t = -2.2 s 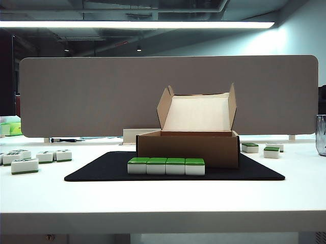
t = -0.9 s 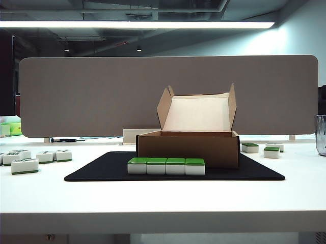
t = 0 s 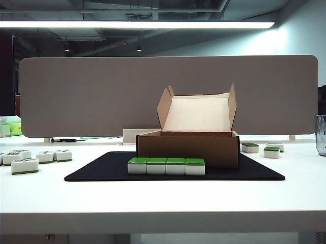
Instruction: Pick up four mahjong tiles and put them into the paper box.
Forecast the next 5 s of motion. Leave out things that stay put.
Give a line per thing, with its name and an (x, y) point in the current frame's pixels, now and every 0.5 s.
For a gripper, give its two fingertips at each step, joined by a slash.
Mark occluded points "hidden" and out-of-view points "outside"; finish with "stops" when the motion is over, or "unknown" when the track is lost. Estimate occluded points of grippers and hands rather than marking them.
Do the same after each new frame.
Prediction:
robot's left gripper: outside outside outside (39, 0)/outside (89, 35)/(90, 35) (126, 71)/(129, 70) (147, 129)/(148, 133) (146, 153)/(146, 161) (150, 157)/(150, 165) (149, 163)/(149, 171) (150, 163)/(150, 170)

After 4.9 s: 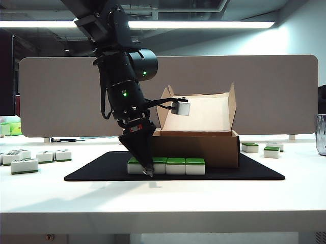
green and white mahjong tile: (138, 166) (148, 146) (164, 119) hidden hidden hidden hidden hidden hidden hidden hidden
green and white mahjong tile: (156, 166) (156, 166) (156, 166) (156, 166) (156, 166) (156, 166) (156, 166) (155, 166) (149, 164) (135, 157) (162, 117)
robot's left gripper: (150, 164)/(150, 170) (151, 137)/(153, 140) (171, 110)/(175, 114) (180, 138)/(184, 144) (179, 143)/(185, 152) (169, 106)/(183, 108) (138, 117)/(162, 113) (139, 158)/(165, 156) (132, 166)/(156, 168) (131, 166)/(145, 167) (158, 117)/(170, 115)

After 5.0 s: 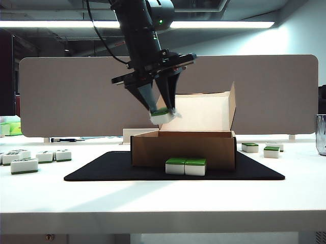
green and white mahjong tile: (162, 116) (161, 134) hidden hidden hidden hidden hidden hidden hidden hidden hidden
green and white mahjong tile: (175, 166) (175, 166) (175, 166) (173, 167) (170, 168) (170, 168) (171, 168) (175, 169) (179, 169) (180, 169) (182, 170)
green and white mahjong tile: (195, 167) (195, 167) (195, 167) (194, 169) (193, 171) (193, 171) (193, 171) (196, 171) (201, 174) stops
robot's left gripper: (157, 117)/(169, 115) (155, 140)/(166, 141) (151, 151)/(163, 152) (148, 155)/(168, 157) (149, 140)/(172, 141) (138, 108)/(164, 107) (151, 145)/(191, 147) (162, 164)/(204, 164) (163, 162)/(205, 163) (168, 166)/(212, 168) (173, 172)/(217, 175)

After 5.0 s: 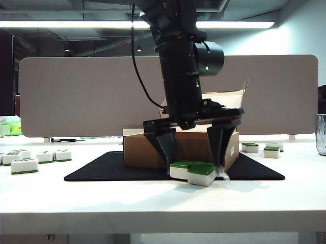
green and white mahjong tile: (182, 170) (177, 169) (173, 149) (187, 90) (187, 116) (192, 139) hidden hidden hidden hidden hidden
green and white mahjong tile: (202, 174) (195, 173) (192, 152) (206, 88) (202, 117) (206, 140) hidden hidden hidden hidden hidden
robot's left gripper: (173, 171)/(217, 174) (174, 173)/(205, 177) (167, 156)/(198, 159) (184, 94)/(214, 90) (184, 124)/(211, 127) (188, 154)/(214, 158) (187, 158)/(220, 160) (186, 157)/(218, 158) (164, 99)/(192, 91) (65, 55)/(87, 50) outside

